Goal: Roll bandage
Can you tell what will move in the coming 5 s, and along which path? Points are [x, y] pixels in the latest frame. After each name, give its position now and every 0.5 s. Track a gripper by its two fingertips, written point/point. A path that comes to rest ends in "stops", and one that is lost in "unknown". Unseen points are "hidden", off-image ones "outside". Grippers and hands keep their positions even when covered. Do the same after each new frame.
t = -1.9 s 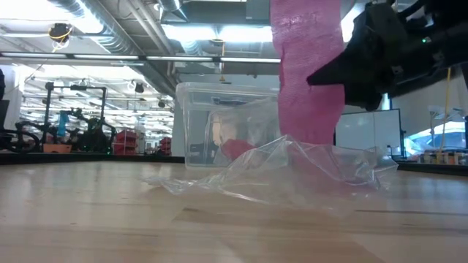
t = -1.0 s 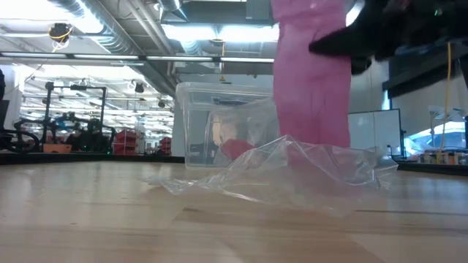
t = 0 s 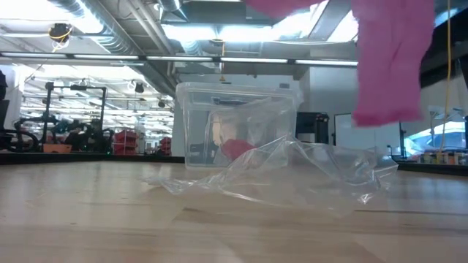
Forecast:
pink bandage: [379, 38] [333, 22] [287, 6] [307, 14] hidden [309, 19] [304, 32] [298, 48] [292, 64] [282, 69] [270, 72]
robot's left gripper: outside outside [260, 13]/[260, 13] [284, 31]/[284, 31] outside outside outside [264, 38]/[265, 37] [260, 49]/[260, 48] [260, 48]/[261, 48] outside
robot's right gripper: outside outside outside outside outside [296, 46]/[296, 46] [308, 105]/[308, 112] [312, 81]/[314, 104] [297, 65]/[304, 93] [313, 35]/[314, 73] outside/[333, 22]

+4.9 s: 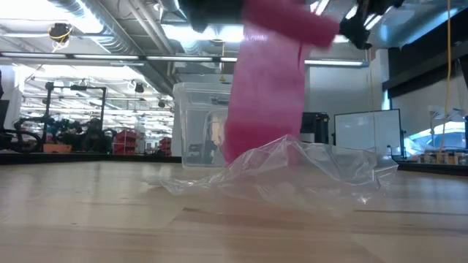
pink bandage: [272, 72] [263, 75] [267, 75] [271, 74] [279, 73] [276, 73] [282, 73] [306, 58] [317, 36] [283, 3] [312, 12]
robot's left gripper: [266, 10]/[266, 9] outside outside outside outside outside outside outside outside [255, 1]/[256, 1] outside
robot's right gripper: outside/[328, 31] outside/[335, 8] [337, 0]/[330, 27] [323, 2]/[309, 30] [298, 25]/[289, 45] [273, 49]/[272, 57] [275, 35]/[275, 36] [288, 12]/[288, 12] outside outside outside

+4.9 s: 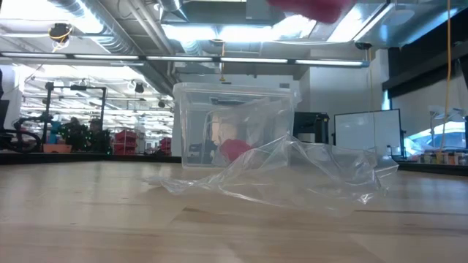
pink bandage: [309, 2] [325, 50] [342, 98] [349, 140] [347, 149] [350, 144] [356, 139] [361, 137] [364, 135] [372, 117] [377, 81]
robot's left gripper: outside [333, 29]/[334, 28] [338, 73]/[339, 72] [316, 138]/[318, 138] [318, 135]/[319, 135] [324, 124]/[325, 124] [325, 122]/[326, 122] [330, 119]/[331, 119] [331, 117]/[332, 116] [333, 110]/[334, 110] [327, 101]/[328, 100]
robot's right gripper: outside [289, 48]/[289, 49] [308, 94]/[308, 110] [314, 109]/[317, 130] [353, 104]/[356, 133] [373, 106]/[351, 113] [357, 106]/[351, 107] [371, 72]/[364, 76] [385, 118]/[363, 124] [363, 68]/[362, 68] [330, 81]/[330, 81]

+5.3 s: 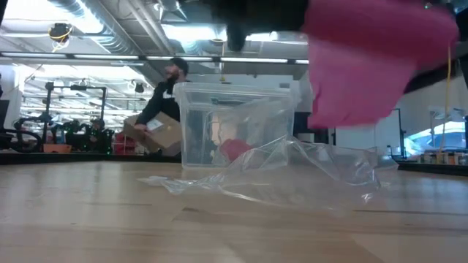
pink bandage: [373, 51] [380, 29] [318, 54] [317, 58] [325, 51] [336, 44] [347, 38] [339, 31] [327, 23] [328, 43] [340, 80]
robot's left gripper: [332, 12]/[333, 11] outside outside outside outside outside outside [268, 2]/[268, 2] [289, 30]/[290, 30] [318, 23]/[319, 23] [341, 89]/[342, 89]
robot's right gripper: [338, 114]/[337, 113] [353, 52]/[340, 62] [345, 30]/[332, 53] [319, 30]/[311, 46] [308, 35]/[303, 41] [305, 41]/[305, 41] [318, 25]/[317, 26] outside outside outside [288, 77]/[290, 84]

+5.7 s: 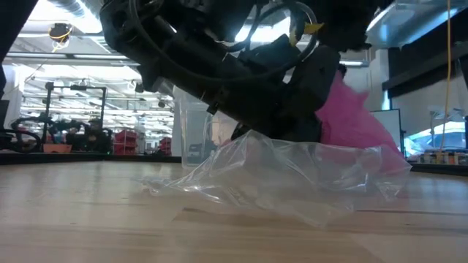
pink bandage: [355, 131] [353, 98] [351, 65] [342, 45] [329, 36] [316, 26] [314, 24] [312, 25] [309, 28] [309, 25] [315, 13]
robot's left gripper: [330, 144]/[331, 143] [340, 131]/[343, 130] [347, 40]/[349, 38] outside outside outside outside outside outside outside outside
robot's right gripper: [316, 64]/[310, 93] [345, 76]/[333, 91] [387, 38]/[362, 65] [376, 1]/[352, 31] [338, 68]/[328, 76] [333, 64]/[321, 72] [319, 72]/[318, 73] [319, 72]/[318, 73] [320, 60]/[314, 68] [314, 43]/[309, 50] [316, 45]/[315, 46]

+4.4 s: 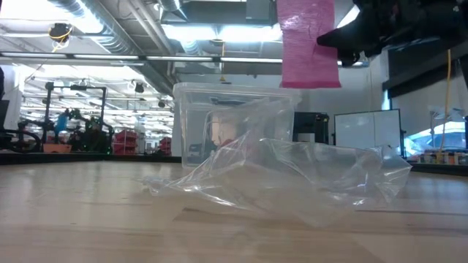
pink bandage: [308, 28] [314, 15] [320, 3] [322, 1] [329, 1] hidden [358, 31] [347, 43] [344, 55] [327, 54] [297, 6]
robot's left gripper: outside outside outside outside outside outside [335, 1]/[336, 0] [316, 44]/[317, 43] [314, 50]/[315, 49] [312, 14]/[314, 12] outside
robot's right gripper: [316, 42]/[310, 50] [312, 50]/[312, 51] outside outside outside [305, 3]/[304, 3] [306, 55]/[303, 63] [317, 56]/[308, 71] [304, 40]/[305, 67] [340, 19]/[332, 50] [344, 6]/[330, 28]

